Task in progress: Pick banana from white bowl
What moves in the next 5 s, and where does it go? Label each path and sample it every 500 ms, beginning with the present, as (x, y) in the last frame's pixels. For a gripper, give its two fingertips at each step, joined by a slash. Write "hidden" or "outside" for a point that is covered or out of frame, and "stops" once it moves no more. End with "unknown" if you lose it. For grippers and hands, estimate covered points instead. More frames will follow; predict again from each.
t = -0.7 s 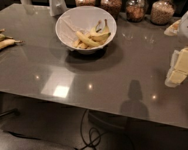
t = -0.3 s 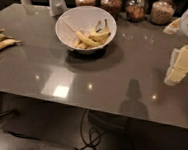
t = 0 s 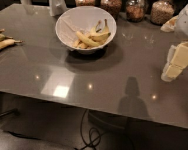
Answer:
robot gripper: (167, 80)/(164, 77) (149, 66)/(146, 63) (135, 56)/(133, 53) (127, 50)/(125, 47) (112, 40)/(111, 37) (96, 27)/(94, 24) (91, 24)/(90, 21) (88, 29)/(87, 26) (80, 39)/(80, 35) (78, 42)/(80, 38) (79, 42)/(82, 37)

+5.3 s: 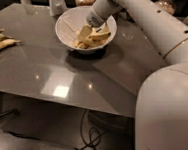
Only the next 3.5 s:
yellow banana: (87, 40) (87, 40) (87, 40) (88, 40) (88, 40) (89, 40) (87, 35) (86, 31)
robot gripper: (79, 41)/(83, 36) (80, 40)/(84, 36) (80, 41)/(84, 36) (80, 42)/(85, 37) (81, 43)/(85, 37) (83, 43)/(87, 37) (83, 38)/(87, 33) (82, 34)/(86, 29)

